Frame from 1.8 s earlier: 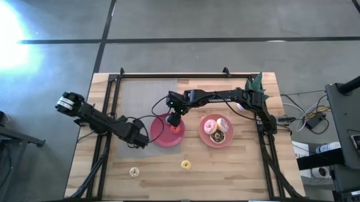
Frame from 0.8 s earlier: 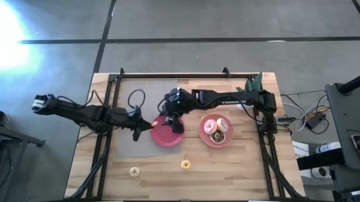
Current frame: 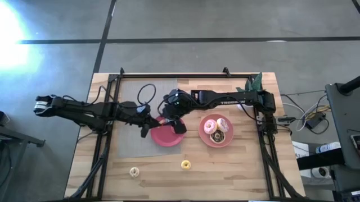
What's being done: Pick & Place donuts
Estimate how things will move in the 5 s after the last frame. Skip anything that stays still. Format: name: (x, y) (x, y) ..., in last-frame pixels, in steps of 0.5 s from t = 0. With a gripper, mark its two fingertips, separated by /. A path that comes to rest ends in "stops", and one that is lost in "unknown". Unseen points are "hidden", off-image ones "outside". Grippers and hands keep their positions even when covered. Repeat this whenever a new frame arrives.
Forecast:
small red-iced donut with cream base: (164, 124) (163, 121) (166, 128) hidden hidden hidden (177, 132) stops
small white donut: (134, 172) (134, 172) (134, 172) (134, 172) (134, 172) (134, 172) (134, 172) (134, 172) (135, 172) hidden (164, 137)
robot's left gripper: (161, 123)/(161, 123) (161, 120)/(161, 120) (152, 120)/(155, 124) (146, 124)/(148, 129) (143, 126)/(145, 131) (141, 130)/(143, 136) (130, 158)/(131, 163) (131, 167)/(134, 172) (133, 170)/(135, 173) (144, 167)/(144, 167) (163, 138)/(163, 138)
robot's right gripper: (164, 125)/(161, 118) (164, 123)/(164, 121) (168, 125)/(168, 125) (171, 137)/(172, 136) (177, 136)/(180, 132) (178, 129)/(181, 124) (187, 132)/(188, 126) (190, 138)/(192, 132) (191, 137)/(193, 131) (190, 136)/(192, 130) (196, 133)/(198, 128)

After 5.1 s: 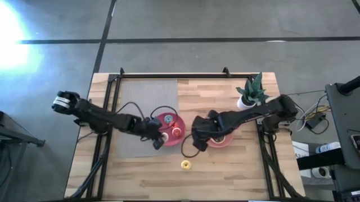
small yellow donut: (186, 165) (186, 165) (186, 165) (186, 165) (185, 165) (179, 151) (167, 126) (163, 130) stops
robot's left gripper: (164, 136)/(164, 136) (168, 136)/(168, 137) (162, 135)/(165, 139) (159, 135)/(161, 139) (157, 137)/(160, 142) (153, 139)/(156, 143) (142, 140)/(145, 144) (140, 136)/(143, 139) (139, 133)/(142, 137) (142, 128)/(144, 132) (147, 112)/(148, 115)
robot's right gripper: (199, 132)/(202, 128) (204, 139)/(207, 136) (196, 154)/(198, 150) (187, 165)/(187, 160) (186, 165)/(187, 161) (183, 155)/(183, 155) (168, 125)/(168, 125) (163, 130)/(164, 127) (165, 125)/(166, 119) (190, 128)/(192, 122) (213, 121)/(214, 117)

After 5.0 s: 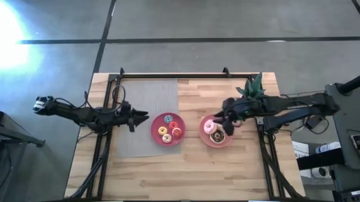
robot's left gripper: (147, 112)/(148, 115) (146, 118)/(146, 122) (144, 114)/(144, 119) (144, 114)/(144, 118) (141, 111)/(140, 116) (142, 113)/(142, 119) stops
robot's right gripper: (213, 121)/(214, 117) (219, 125)/(219, 121) (219, 128)/(218, 123) (221, 132)/(221, 128) (221, 132)/(222, 129) (221, 132)/(221, 129) (221, 132)/(221, 129) (221, 132)/(221, 129) (223, 131)/(222, 127) (225, 126)/(225, 121) (229, 128)/(228, 123)

